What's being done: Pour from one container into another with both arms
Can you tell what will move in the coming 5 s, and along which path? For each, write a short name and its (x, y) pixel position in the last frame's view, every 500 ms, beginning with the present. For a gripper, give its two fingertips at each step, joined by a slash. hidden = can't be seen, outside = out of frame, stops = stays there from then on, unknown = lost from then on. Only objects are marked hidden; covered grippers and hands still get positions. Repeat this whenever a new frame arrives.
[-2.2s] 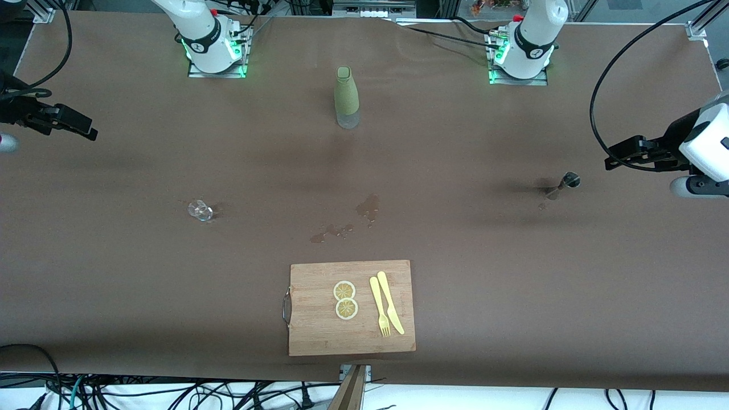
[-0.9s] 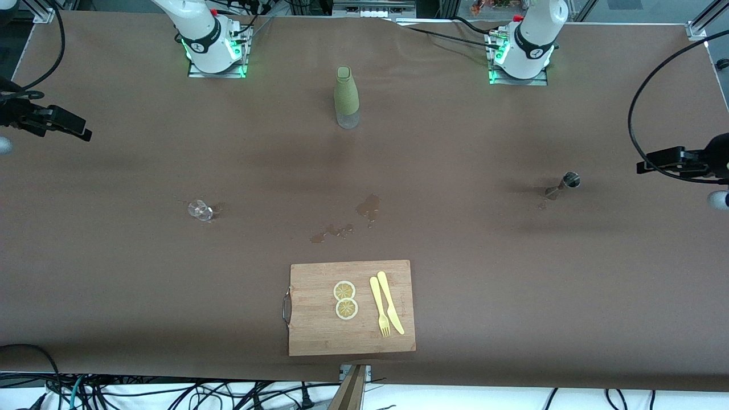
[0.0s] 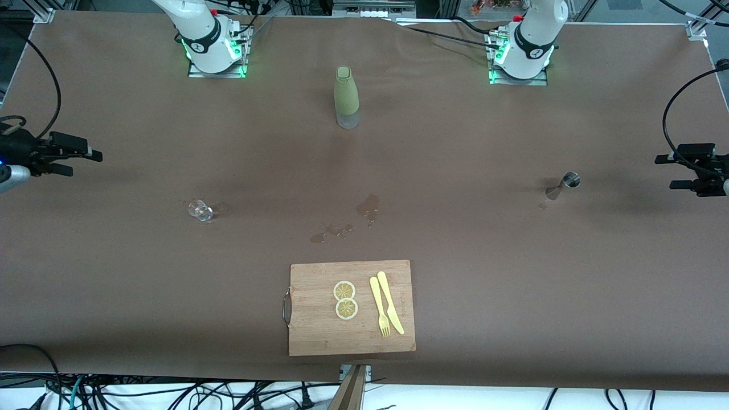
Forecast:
small clear glass: (200, 211) (200, 211) (200, 211) (200, 211) (200, 211) (201, 210) (201, 209) (201, 208) (200, 206) (202, 210) (215, 216)
robot's left gripper: (655, 161)/(670, 184) (644, 149)/(645, 178) (623, 150)/(622, 181) (599, 164)/(602, 193) (571, 172)/(572, 200) (565, 176)/(565, 204) (561, 177)/(560, 204) (558, 180)/(557, 199) (556, 181)/(556, 196) stops
robot's right gripper: (72, 171)/(100, 158) (105, 188)/(122, 164) (139, 201)/(144, 171) (167, 213)/(168, 182) (183, 223)/(185, 194) (198, 225)/(201, 197) (210, 221)/(212, 193) (216, 213)/(217, 199) (217, 207)/(217, 203) (221, 210)/(221, 205) (231, 217)/(231, 213)

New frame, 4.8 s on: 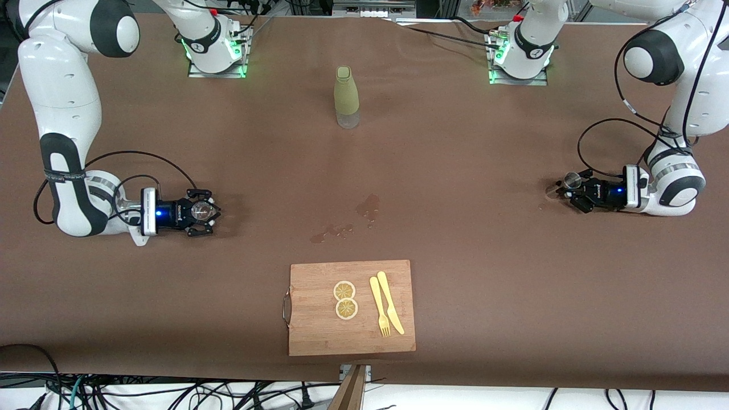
small clear glass: (203, 212) (229, 220) (255, 228) (285, 233) (321, 233) (350, 227) (354, 222) (359, 218) (361, 216) stops
metal jigger: (564, 187) (538, 198) (512, 209) (476, 219) (421, 225) (387, 222) (374, 217) stops
robot's left gripper: (557, 184)/(557, 190) (553, 186)/(553, 192) (528, 201)/(528, 207) (469, 218)/(468, 225) (414, 223)/(414, 230) (382, 219)/(382, 226) (371, 214)/(371, 221) stops
robot's right gripper: (225, 213)/(224, 209) (243, 221)/(243, 217) (270, 229)/(269, 224) (307, 234)/(307, 229) (339, 236)/(339, 231) (363, 234)/(364, 229) (364, 230)/(365, 225) (365, 228)/(365, 224) (362, 227)/(362, 222) (356, 229)/(355, 224) (354, 226)/(354, 221)

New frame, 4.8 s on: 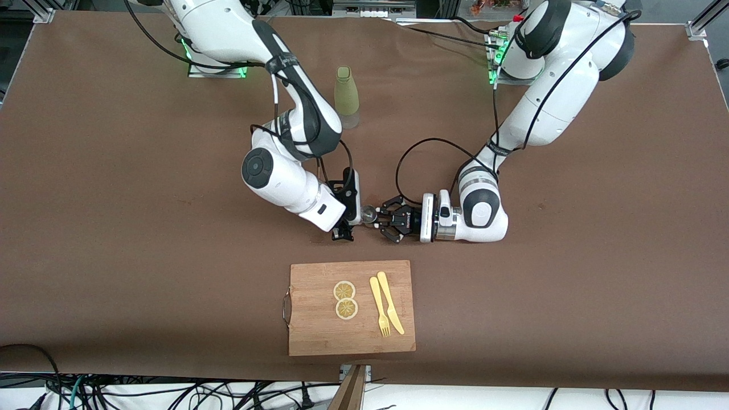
small clear glass: (363, 214) (364, 214) (364, 214) (361, 216) (335, 221) (286, 228) (238, 236) (222, 230) (213, 223) stops
metal jigger: (370, 216) (370, 216) (370, 216) (371, 217) (388, 219) (437, 217) (487, 216) (523, 203) (551, 191) stops
robot's left gripper: (366, 215)/(366, 222) (366, 215)/(366, 222) (366, 214)/(365, 222) (366, 215)/(366, 222) (377, 221)/(376, 228) (421, 227)/(421, 234) (481, 216)/(480, 223) (527, 201)/(526, 207) (546, 190)/(546, 196) stops
robot's right gripper: (354, 227)/(354, 222) (355, 224)/(354, 219) (354, 223)/(354, 218) (362, 220)/(363, 215) (347, 232)/(348, 227) (303, 242)/(304, 237) (253, 243)/(254, 238) (231, 233)/(231, 228) (232, 228)/(232, 224) (224, 234)/(226, 215) (206, 233)/(210, 205)

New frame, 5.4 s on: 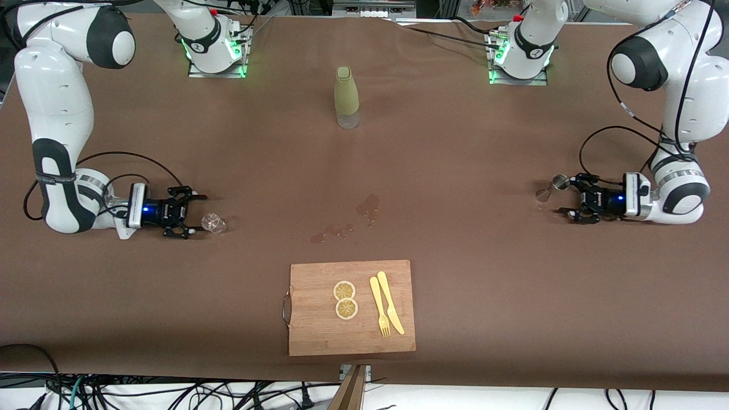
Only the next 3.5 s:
robot's left gripper: (561, 183)/(560, 209) (593, 190)/(590, 220) (604, 197)/(604, 223) (605, 194)/(615, 214) (595, 183)/(622, 201) (628, 179)/(667, 199) (609, 169)/(652, 172) (596, 163)/(643, 165)
robot's right gripper: (203, 227)/(205, 198) (163, 220)/(164, 190) (130, 224)/(129, 192) (101, 208)/(108, 179) (68, 168)/(93, 149) (66, 141)/(106, 137) (62, 141)/(103, 142) (54, 143)/(94, 147)

